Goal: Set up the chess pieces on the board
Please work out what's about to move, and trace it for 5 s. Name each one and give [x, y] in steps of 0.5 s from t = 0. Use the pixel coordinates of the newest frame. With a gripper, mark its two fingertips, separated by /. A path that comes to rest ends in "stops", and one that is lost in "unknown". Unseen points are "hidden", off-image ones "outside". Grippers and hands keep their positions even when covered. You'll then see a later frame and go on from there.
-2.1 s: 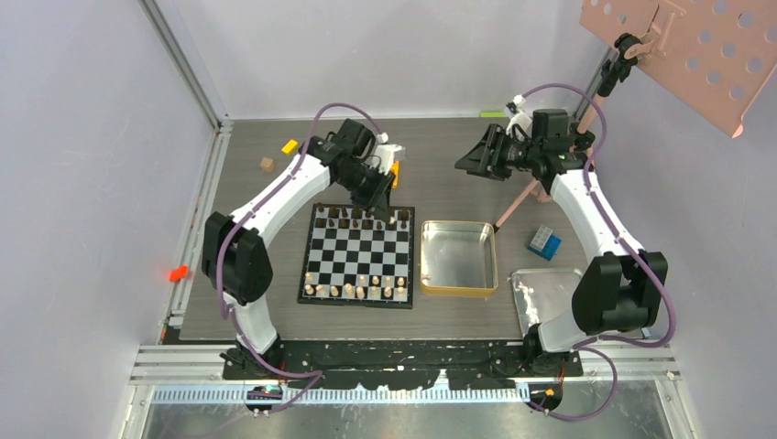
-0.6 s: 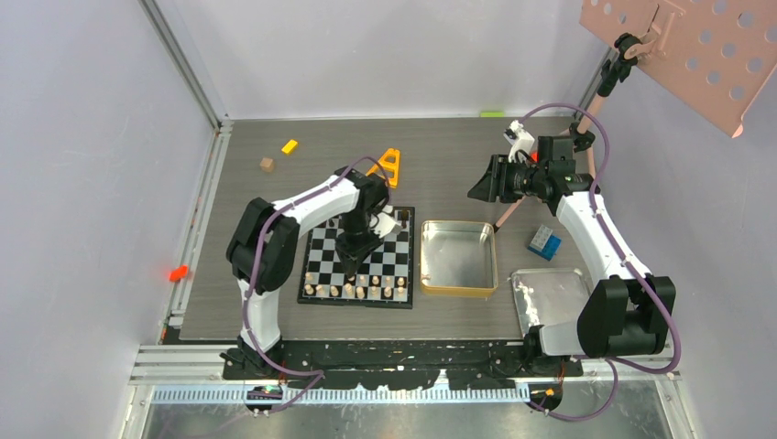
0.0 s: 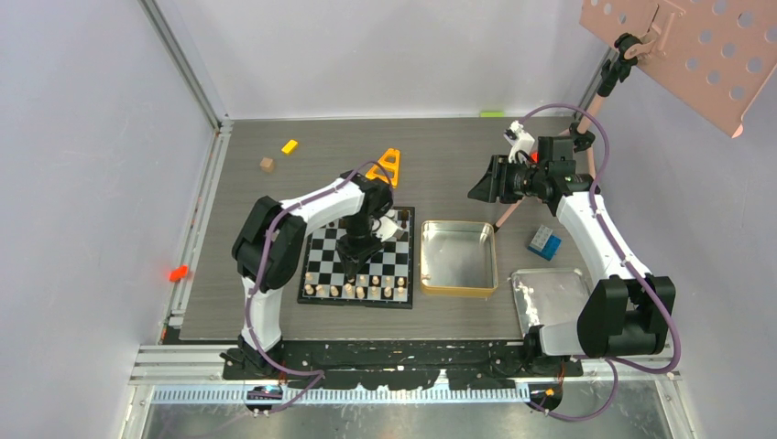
gold metal tin: [458, 257] [458, 257] [458, 257] [458, 257] [469, 264] [468, 268] [464, 261] [464, 260] [465, 260] [474, 262] [474, 264]
light wooden chess pawn: hidden hidden hidden hidden hidden [472, 303] [478, 292] [477, 290] [480, 289] [499, 280] [505, 271]
light wooden chess pawn: hidden hidden hidden hidden hidden [497, 283] [495, 269] [495, 267] [496, 265] [498, 253] [488, 243]
robot's left gripper: [349, 275]/[351, 277] [348, 274]/[353, 280] [348, 259]/[357, 269] [347, 224]/[360, 241] [349, 220]/[362, 238] [350, 215]/[363, 233] [331, 204]/[347, 218] stops
robot's right gripper: [470, 194]/[481, 194] [471, 194]/[481, 194] [478, 212]/[491, 210] [490, 259]/[502, 254] [497, 254]/[500, 253] [486, 245]/[487, 244] [468, 227]/[471, 215] [486, 234]/[499, 221] [502, 258]/[516, 249] [499, 247]/[502, 246] [480, 233]/[481, 232]

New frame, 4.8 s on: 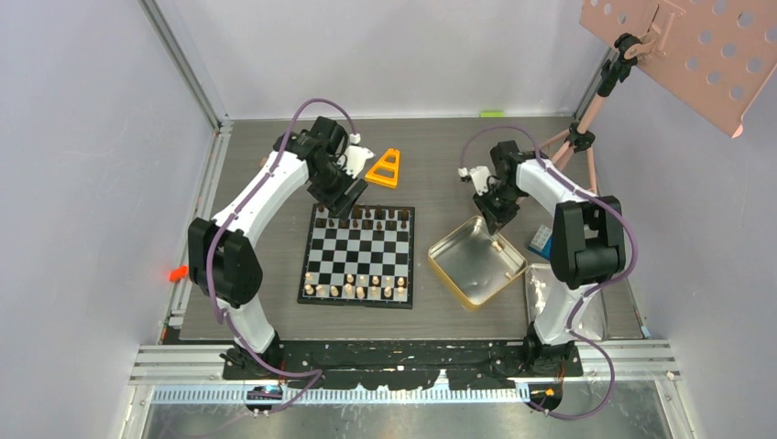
light wooden chess pawn: [507, 275] [500, 261] [497, 248] [497, 247] [497, 247] [495, 248] [494, 248] [480, 230] [442, 179] [417, 169] [374, 220]
light wooden chess pawn: [495, 245] [472, 238] [465, 232] [465, 232] hidden hidden hidden hidden [465, 232] stops
robot's left gripper: [331, 205]/[347, 218] [329, 206]/[345, 220] [313, 199]/[331, 209] [314, 198]/[332, 209] [314, 195]/[333, 206] [315, 196]/[334, 207] [315, 198]/[334, 208] [325, 197]/[343, 207] [376, 166]/[387, 166] [389, 149]/[394, 147] [310, 149]/[318, 148]
robot's right gripper: [491, 233]/[492, 232] [463, 231]/[463, 230] [452, 227]/[452, 220] [462, 222]/[467, 211] [483, 249]/[486, 239] [488, 252]/[491, 242] [491, 252]/[493, 248] [476, 236]/[477, 233] [439, 166]/[441, 165] [417, 157]/[419, 157] [369, 215]/[370, 212]

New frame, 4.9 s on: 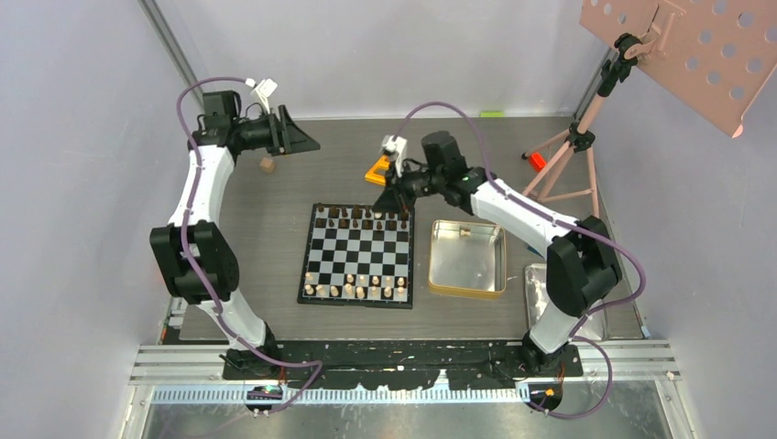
light wooden chess pawn: [378, 215] [348, 264] [332, 273] [328, 274] [329, 274] [329, 274] [329, 274] [329, 274] [329, 274] [329, 274] hidden
robot's left gripper: [312, 146]/[321, 145] [293, 161]/[303, 161] [293, 169]/[303, 168] [293, 170]/[303, 168] [293, 171]/[304, 169] [291, 173]/[303, 172] [304, 209]/[317, 219] [324, 243]/[332, 258] [328, 263]/[333, 274] [331, 267]/[334, 273] [328, 275]/[330, 278]
robot's right gripper: [374, 208]/[375, 206] [347, 260]/[347, 257] [331, 271]/[331, 268] [325, 272]/[325, 269] [325, 275]/[326, 269] [332, 275]/[333, 266] [352, 231]/[355, 219] [424, 216]/[431, 208] [440, 210]/[448, 203] stops

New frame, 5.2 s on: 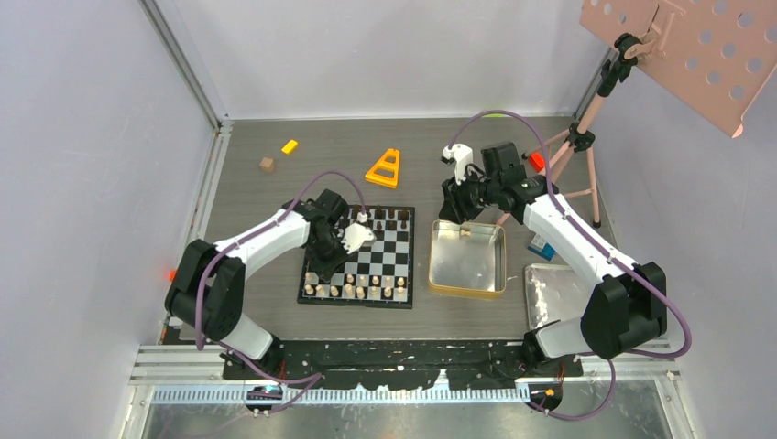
robot's left gripper: [327, 275]/[329, 278] [323, 274]/[327, 282] [325, 253]/[334, 268] [327, 245]/[337, 261] stops
robot's right gripper: [441, 215]/[448, 209] [443, 220]/[450, 213] [465, 239]/[473, 231] [466, 240]/[473, 232] [462, 244]/[469, 232] [456, 244]/[465, 228] [451, 238]/[458, 224] [457, 252]/[462, 241] [461, 253]/[470, 239] stops

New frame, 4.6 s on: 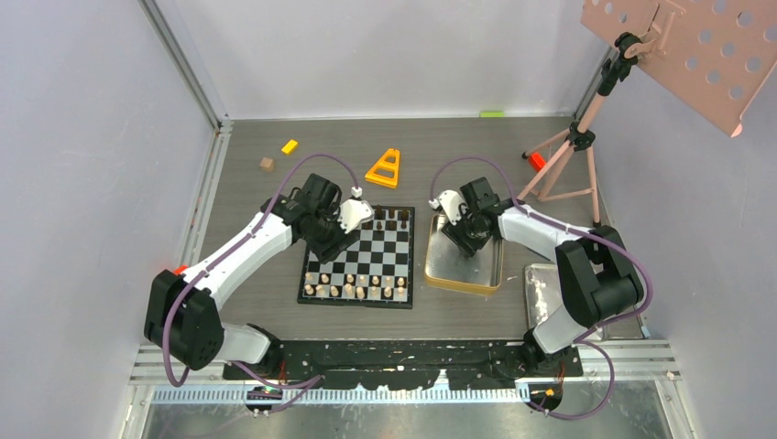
light wooden chess pawn: hidden hidden [474, 251] [459, 226] [434, 203] [422, 202] stops
robot's left gripper: [325, 241]/[335, 257] [325, 240]/[335, 257] [326, 240]/[335, 257] [337, 219]/[355, 246] [394, 198]/[404, 210] [419, 197]/[425, 197] stops
robot's right gripper: [464, 250]/[472, 239] [467, 249]/[474, 240] [469, 248]/[472, 244] [462, 229]/[465, 225] [435, 206]/[438, 202] [423, 211]/[426, 207] [424, 210]/[426, 206] [425, 208]/[428, 204] [426, 205]/[428, 201] stops

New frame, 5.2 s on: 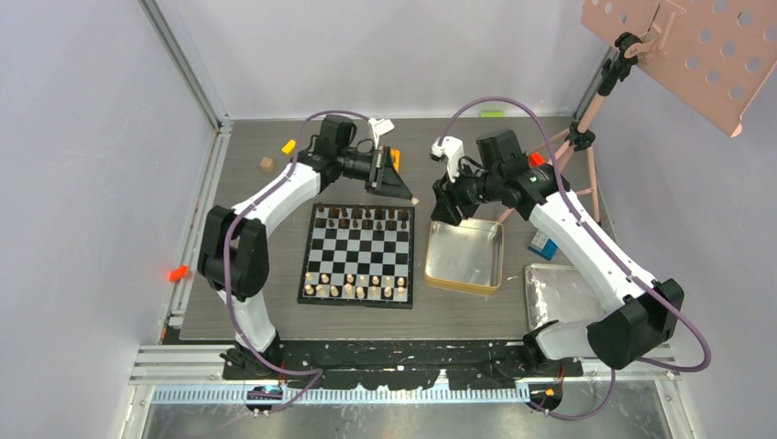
light wooden chess pawn: [415, 201] [374, 226] [350, 252] [339, 270] [337, 277] stops
robot's left gripper: [411, 196]/[412, 195] [371, 217]/[372, 220] [343, 255]/[344, 257] [335, 269]/[336, 272] [336, 272]/[336, 275] [338, 275]/[338, 278] [337, 274]/[338, 279] [335, 273]/[337, 281] [331, 245]/[335, 255] [292, 188]/[315, 201] [240, 186]/[276, 185]
robot's right gripper: [432, 217]/[441, 204] [453, 222]/[463, 210] [457, 230]/[469, 218] [457, 232]/[468, 221] [457, 232]/[468, 222] [457, 232]/[468, 222] [457, 234]/[468, 224] [457, 236]/[468, 225] [461, 228]/[474, 217] [490, 187]/[515, 181] [501, 197]/[537, 194]

